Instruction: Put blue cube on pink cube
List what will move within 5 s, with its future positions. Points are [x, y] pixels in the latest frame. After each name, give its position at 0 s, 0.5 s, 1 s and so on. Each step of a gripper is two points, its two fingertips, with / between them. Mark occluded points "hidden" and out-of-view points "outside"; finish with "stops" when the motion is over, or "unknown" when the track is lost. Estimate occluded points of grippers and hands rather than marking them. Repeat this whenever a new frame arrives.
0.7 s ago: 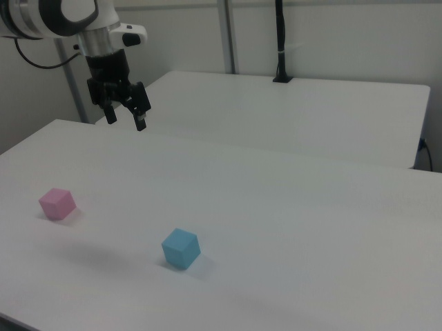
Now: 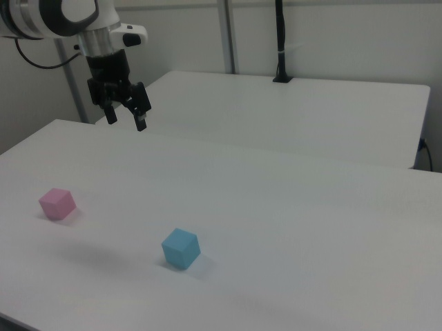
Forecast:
blue cube: [181, 248] [181, 248] [181, 248] [181, 248] [181, 248] [181, 248] [181, 248] [181, 248] [181, 244] [180, 237] [180, 231]
gripper: [141, 129]/[114, 123] [141, 129]/[114, 123] [141, 129]/[114, 123] [141, 129]/[114, 123] [157, 132]/[127, 127] [171, 152]/[137, 147] [178, 196]/[146, 189] [185, 236]/[156, 226] [190, 248]/[163, 235] [193, 255]/[169, 243] [192, 251]/[175, 243]

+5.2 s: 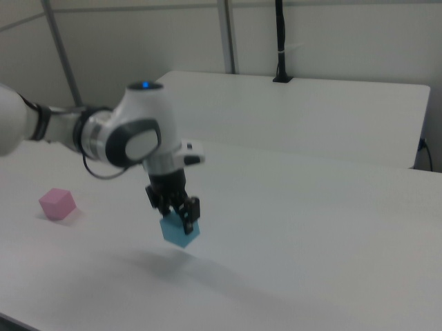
blue cube: [180, 228] [146, 188] [113, 148] [63, 143] [41, 153] [41, 166] [47, 178] [51, 187] stops
gripper: [188, 235]/[170, 227] [184, 169]/[164, 163] [132, 146]/[114, 142] [62, 145]/[46, 142] [39, 152]/[23, 150] [47, 171]/[32, 168] [55, 187]/[40, 185] [58, 186]/[36, 183] [48, 159]/[25, 156] [64, 115]/[38, 114] [142, 120]/[112, 116]

